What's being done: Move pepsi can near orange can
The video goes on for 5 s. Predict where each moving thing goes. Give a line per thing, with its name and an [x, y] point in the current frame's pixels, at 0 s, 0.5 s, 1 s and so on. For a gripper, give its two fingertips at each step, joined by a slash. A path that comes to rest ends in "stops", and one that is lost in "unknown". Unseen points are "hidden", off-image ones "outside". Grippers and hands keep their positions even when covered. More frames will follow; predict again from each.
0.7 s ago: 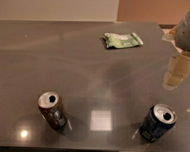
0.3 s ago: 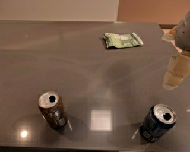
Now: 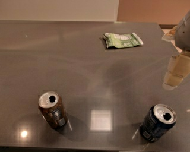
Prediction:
dark blue Pepsi can: [157, 123] [157, 123] [157, 123] [157, 123] [157, 123] [157, 123] [157, 123] [157, 123] [156, 121] [154, 118] [146, 116]
robot gripper: [163, 39]/[168, 88] [160, 46]/[181, 101] [158, 54]/[186, 113] [156, 63]/[189, 125] [155, 72]/[189, 136] [152, 81]/[189, 146] [147, 85]/[186, 149] [143, 86]/[181, 151] [143, 94]/[169, 142] [144, 102]/[158, 131] [136, 100]/[149, 128]

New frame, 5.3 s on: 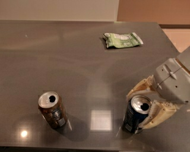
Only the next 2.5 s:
dark blue Pepsi can: [137, 114] [122, 113] [106, 112] [93, 112] [85, 112] [81, 111]
robot gripper: [127, 99]/[140, 126] [112, 98]/[123, 125] [97, 97]/[107, 124] [84, 97]/[93, 123] [76, 97]/[85, 123] [71, 97]/[80, 123]

